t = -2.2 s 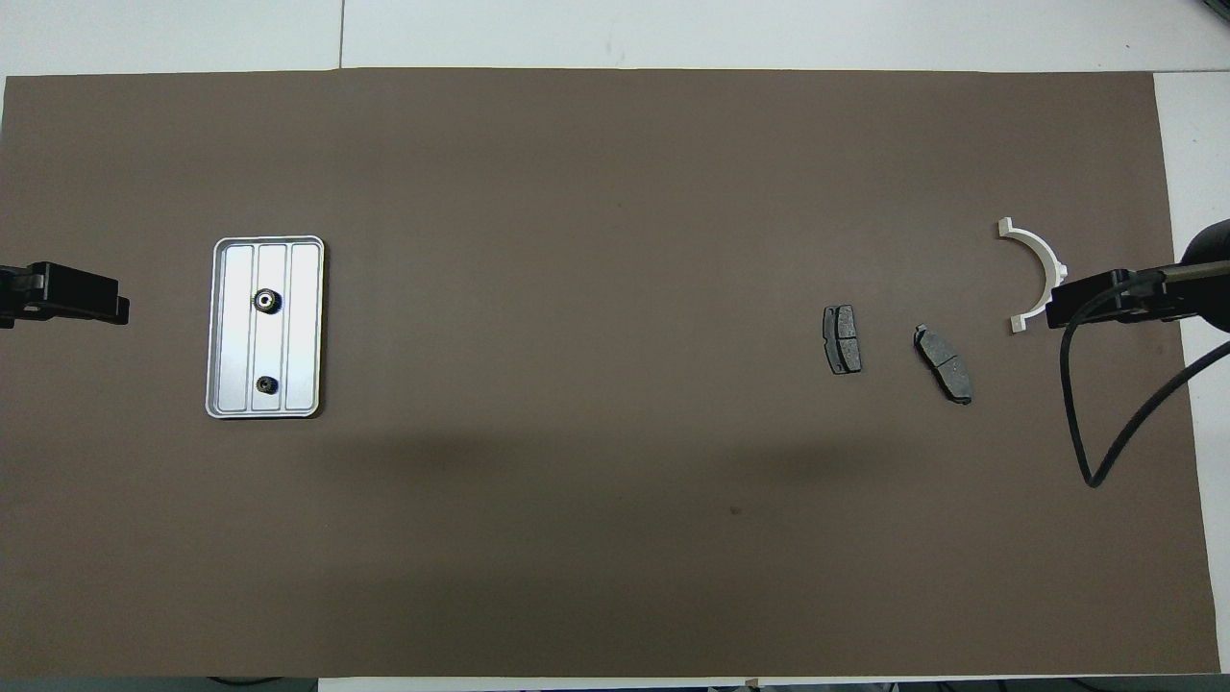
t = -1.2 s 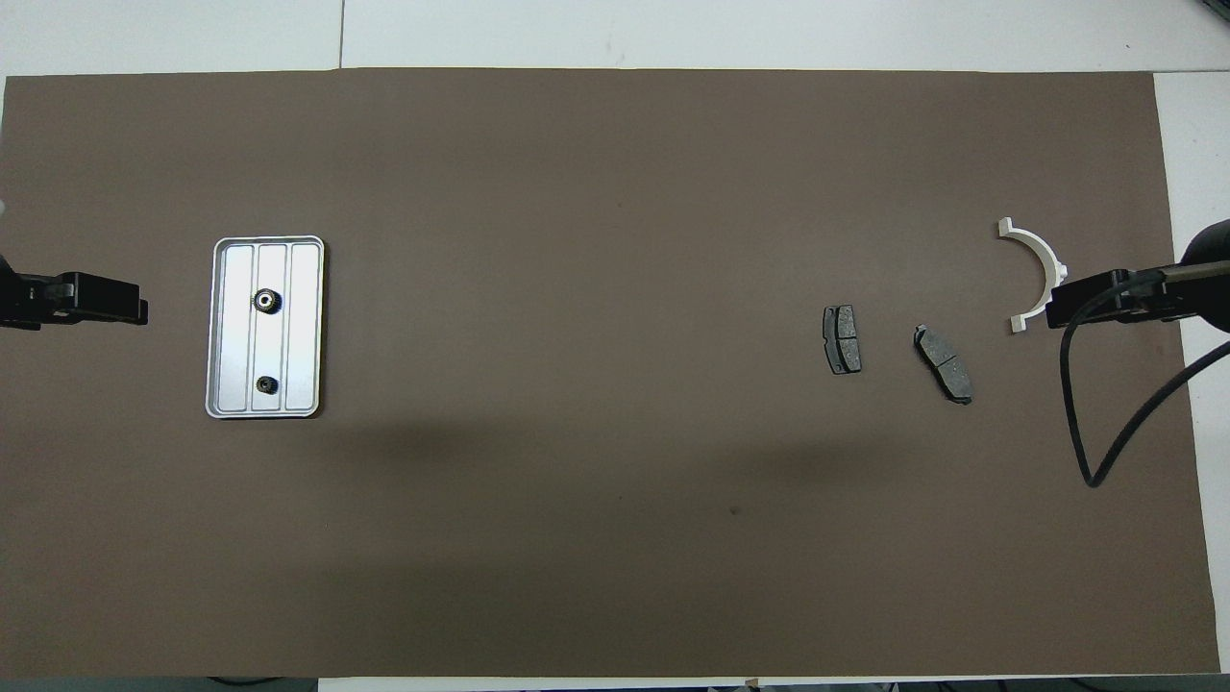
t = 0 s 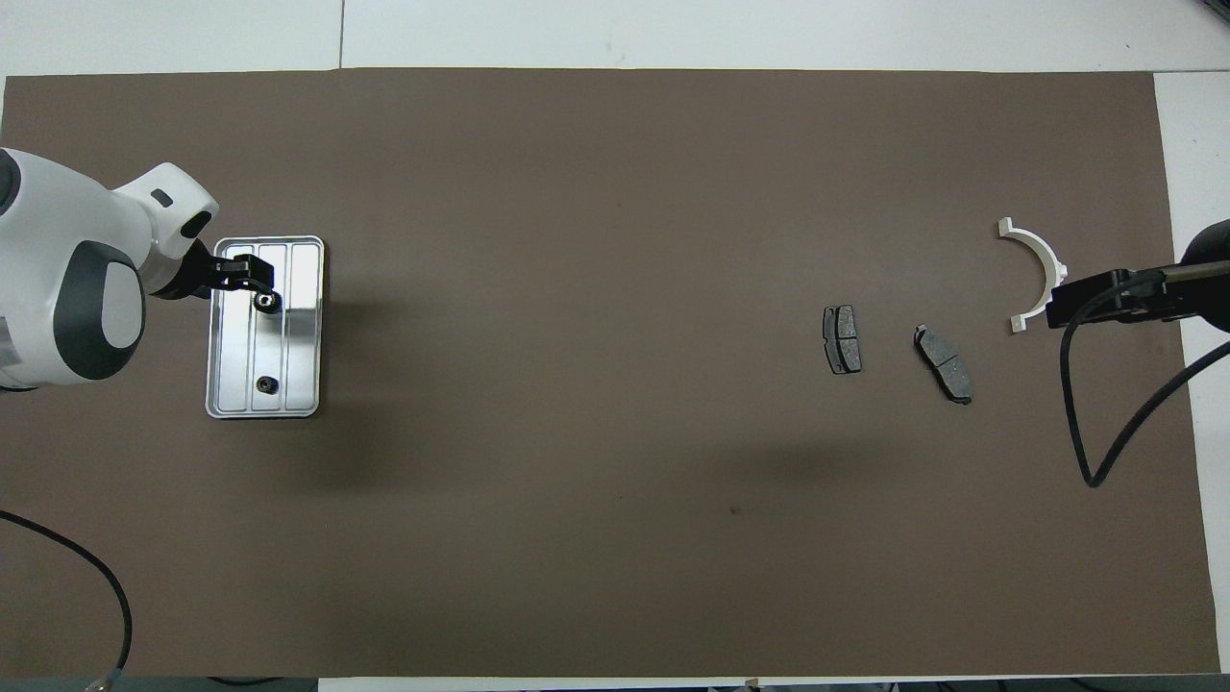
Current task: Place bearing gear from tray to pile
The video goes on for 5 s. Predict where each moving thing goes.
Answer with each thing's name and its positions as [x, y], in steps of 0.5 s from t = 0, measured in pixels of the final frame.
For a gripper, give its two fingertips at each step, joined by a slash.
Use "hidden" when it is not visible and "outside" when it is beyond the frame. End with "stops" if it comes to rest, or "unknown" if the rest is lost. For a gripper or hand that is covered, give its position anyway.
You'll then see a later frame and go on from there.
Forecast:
larger black bearing gear with silver centre: [267, 302] [267, 302] [267, 302] [298, 292] [356, 275] hidden hidden [527, 334] stops
robot's left gripper: [262, 284]/[204, 288] [284, 291]/[230, 297] [286, 298]/[239, 304] [279, 297]/[255, 300] [421, 276]/[398, 287] [527, 317]/[506, 331] [537, 331]/[515, 345] [469, 302]/[407, 333] [303, 311]/[234, 316] [288, 324]/[221, 323] [284, 320]/[217, 320]
robot's right gripper: [1163, 307]/[1056, 314] [1162, 308]/[1055, 315] [1150, 308]/[1044, 317] [1131, 298]/[1025, 310] [1129, 298]/[1023, 310] [1131, 298]/[1025, 310] [1130, 300]/[1025, 311] [1122, 305]/[1016, 309] [940, 321]/[842, 299] [721, 338]/[644, 302] [639, 322]/[572, 289]

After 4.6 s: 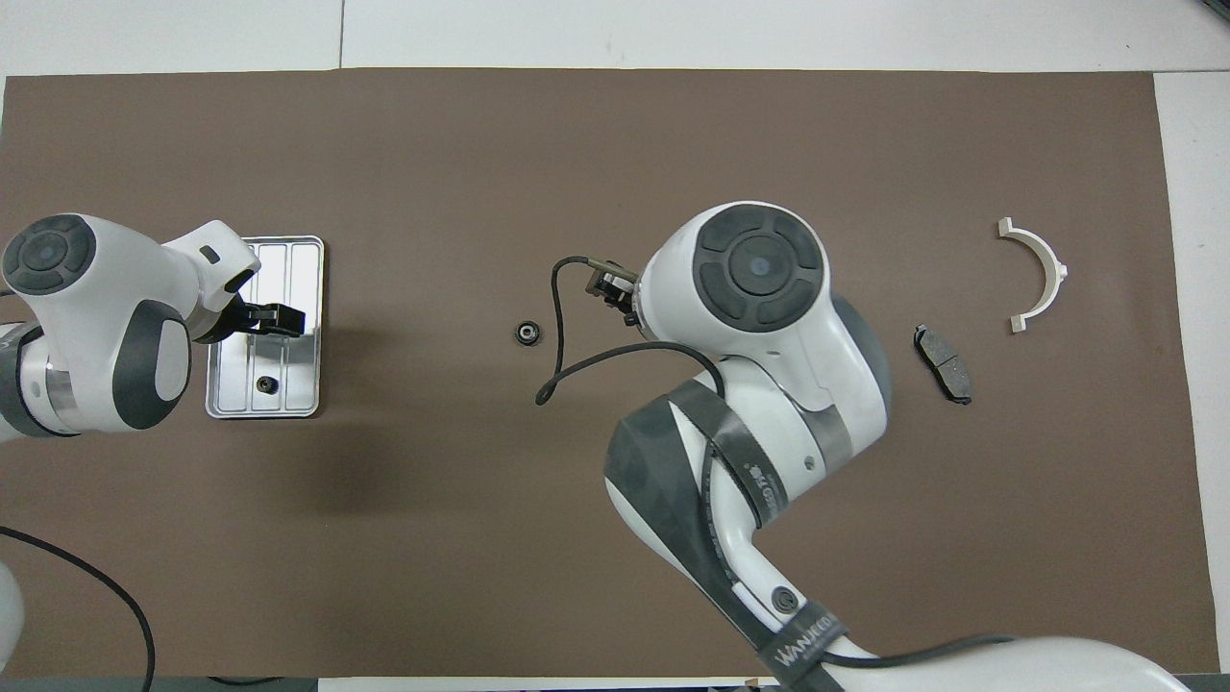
robot's left gripper: [290, 325]/[223, 324] [283, 320]/[218, 320] [282, 339]/[220, 340] [281, 341]/[220, 345] [280, 361]/[232, 365] [284, 380]/[235, 384] [287, 379]/[239, 384] [285, 377]/[243, 382] [278, 383]/[254, 386] [294, 321]/[278, 326] [461, 301]/[445, 308]
robot's right gripper: [693, 334]/[620, 298] [620, 323]/[555, 290] [576, 327]/[514, 298] [558, 344]/[497, 322] [552, 340]/[502, 323] [548, 334]/[502, 318] [542, 332]/[510, 321] [538, 331]/[515, 323] [647, 268]/[620, 264] [890, 181]/[859, 186] [942, 188]/[916, 193]

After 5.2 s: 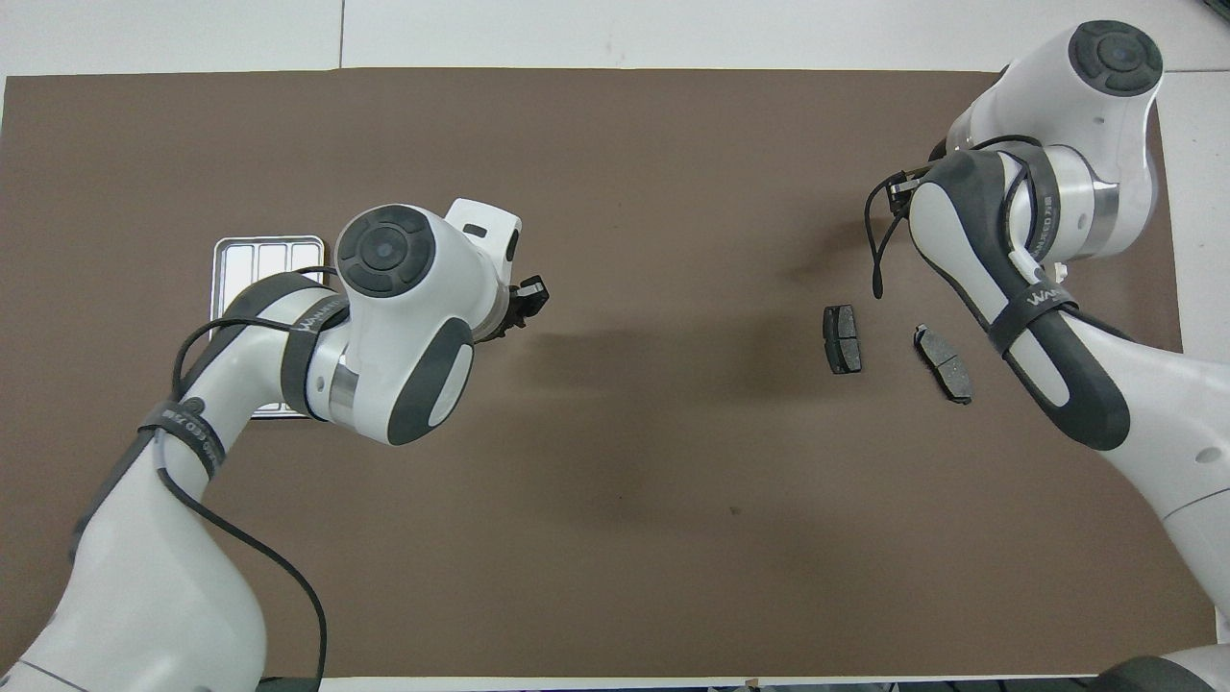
robot's left gripper: [518, 317]/[502, 325] [573, 321]/[558, 328] [565, 329]/[550, 337] [548, 297]/[505, 322] [334, 252]/[257, 295] [196, 319]/[104, 355] [188, 320]/[96, 357] [174, 313]/[79, 335] [200, 314]/[101, 325] stops
robot's right gripper: [920, 202]/[895, 208] [915, 206]/[891, 212] [920, 207]/[882, 216] [881, 217]/[807, 223] [726, 287]/[651, 268] [610, 353]/[546, 323] [598, 345]/[538, 317] [590, 341]/[536, 316] [576, 334]/[545, 319] [569, 328]/[555, 321] [692, 246]/[674, 244]

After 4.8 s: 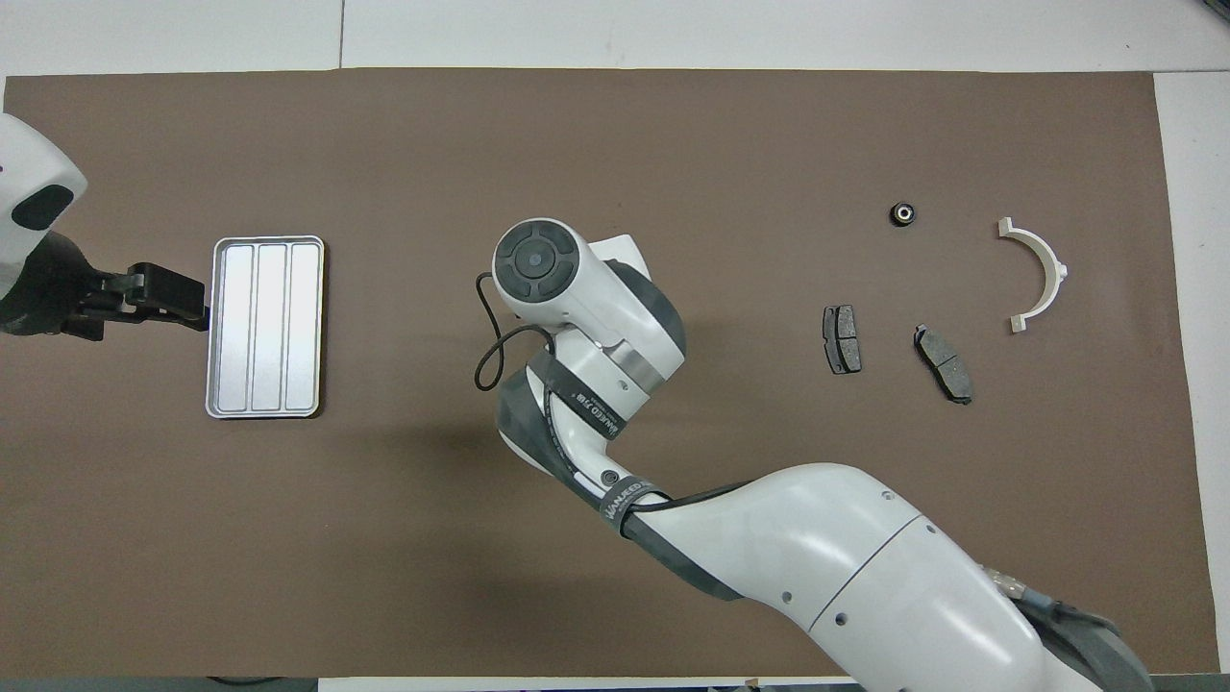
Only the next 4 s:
robot's right gripper: [609, 308]/[594, 302] [829, 192]/[810, 193] [856, 214]/[840, 216] [856, 218]/[833, 221] [894, 195]/[826, 204] [961, 175]/[885, 189] [1046, 187]/[955, 205] [1198, 256]/[1086, 274] [1183, 320]/[1072, 330]

